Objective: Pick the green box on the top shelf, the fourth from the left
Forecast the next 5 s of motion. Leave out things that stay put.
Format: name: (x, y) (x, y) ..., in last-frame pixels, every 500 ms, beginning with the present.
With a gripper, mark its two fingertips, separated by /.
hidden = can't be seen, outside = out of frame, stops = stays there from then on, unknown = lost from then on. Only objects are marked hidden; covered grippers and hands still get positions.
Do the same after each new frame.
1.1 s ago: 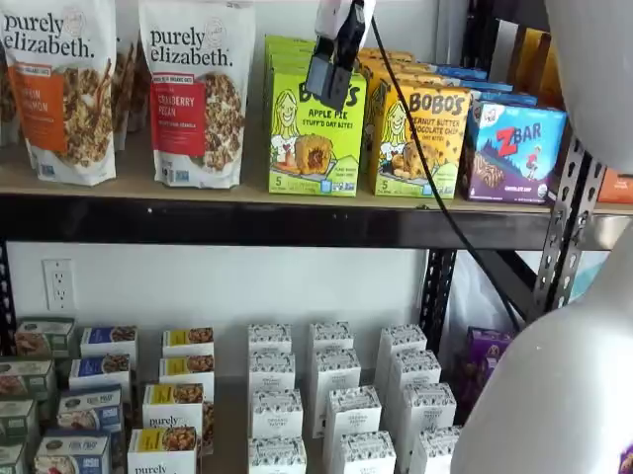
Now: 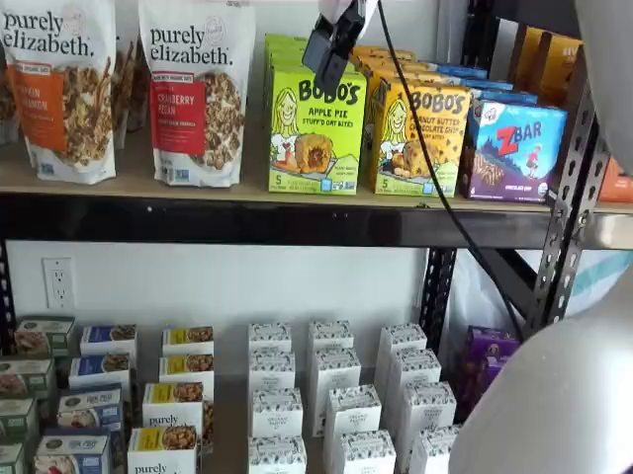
robot gripper: (324, 90)/(309, 65) (319, 84)/(307, 56) (315, 80)/(304, 51) (311, 77)/(302, 48) (311, 74)/(302, 45) (312, 80)/(302, 51) (314, 86)/(304, 57) (316, 96)/(306, 69) (318, 108)/(310, 77) (315, 117)/(310, 84) (312, 120)/(310, 88)

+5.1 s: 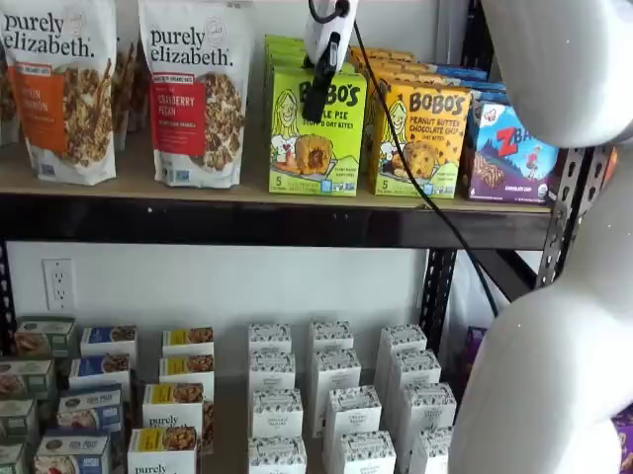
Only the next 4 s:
green Bobo's apple pie box: (315, 131) (315, 131) (315, 128) (314, 127) (317, 127) (320, 126) (337, 136) (354, 146) (367, 154)
robot gripper: (312, 120)/(310, 89) (309, 119)/(308, 99) (307, 117)/(306, 103) (306, 116)/(305, 102) (309, 113)/(307, 99) (312, 110)/(310, 97) (329, 119)/(326, 105) (346, 128)/(342, 113) (360, 135)/(355, 119)

